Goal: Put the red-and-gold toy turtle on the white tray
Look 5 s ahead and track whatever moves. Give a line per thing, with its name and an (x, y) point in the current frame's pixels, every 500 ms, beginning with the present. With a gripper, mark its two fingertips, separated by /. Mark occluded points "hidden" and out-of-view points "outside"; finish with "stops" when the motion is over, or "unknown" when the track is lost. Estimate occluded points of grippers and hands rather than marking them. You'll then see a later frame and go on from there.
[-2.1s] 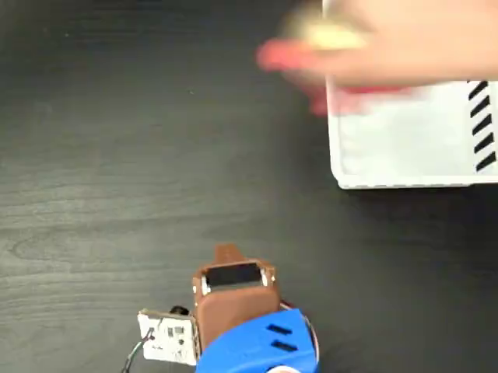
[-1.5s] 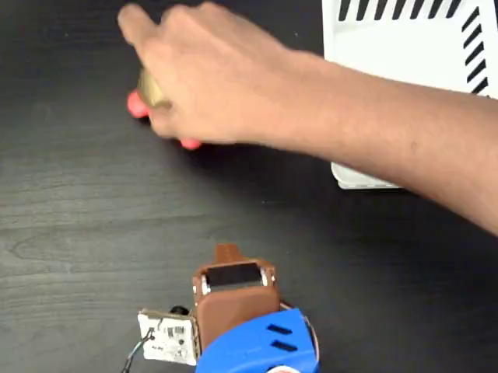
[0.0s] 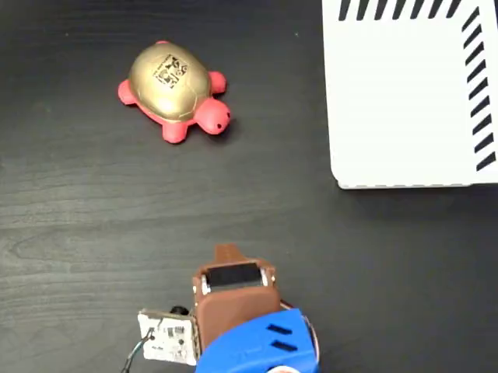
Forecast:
robot gripper: (223, 246)/(232, 246) (223, 246)/(232, 246) (223, 246)/(232, 246) (223, 246)/(232, 246) (223, 246)/(232, 246) (223, 245)/(232, 244) (226, 221)/(235, 220) (195, 104)/(205, 100) (158, 61)/(191, 39) (126, 75)/(193, 25) (112, 97)/(206, 25)

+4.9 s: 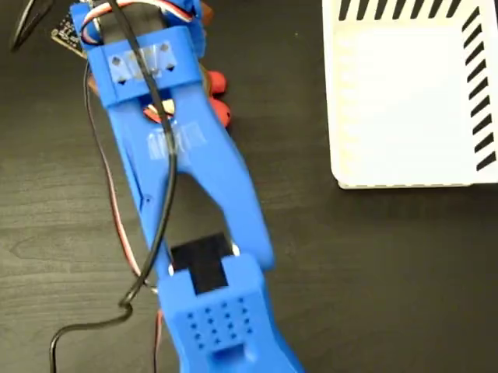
red-and-gold toy turtle: (173, 89) (173, 89) (173, 89) (165, 89) (157, 74) (191, 51) (318, 45) (401, 41) (406, 61) (407, 64) (405, 68)
robot gripper: (111, 93)/(206, 21) (113, 105)/(204, 36) (121, 112)/(200, 54) (124, 107)/(180, 65) (121, 91)/(175, 48) (163, 64)/(215, 19) (294, 58)/(346, 14) (377, 62)/(430, 17) (385, 87)/(432, 40) (385, 89)/(437, 39) (381, 90)/(444, 31)

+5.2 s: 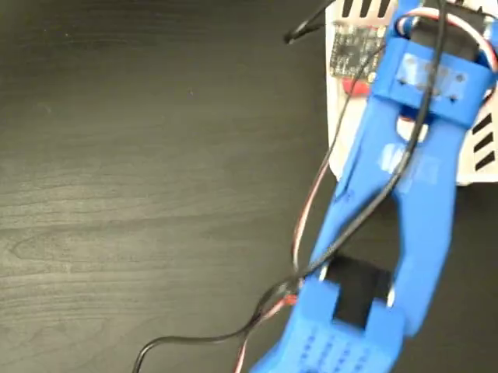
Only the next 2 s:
robot gripper: (379, 90)/(447, 27) (292, 34)/(326, 7) (249, 80)/(267, 68) (227, 177)/(240, 171) (211, 248)/(220, 246)

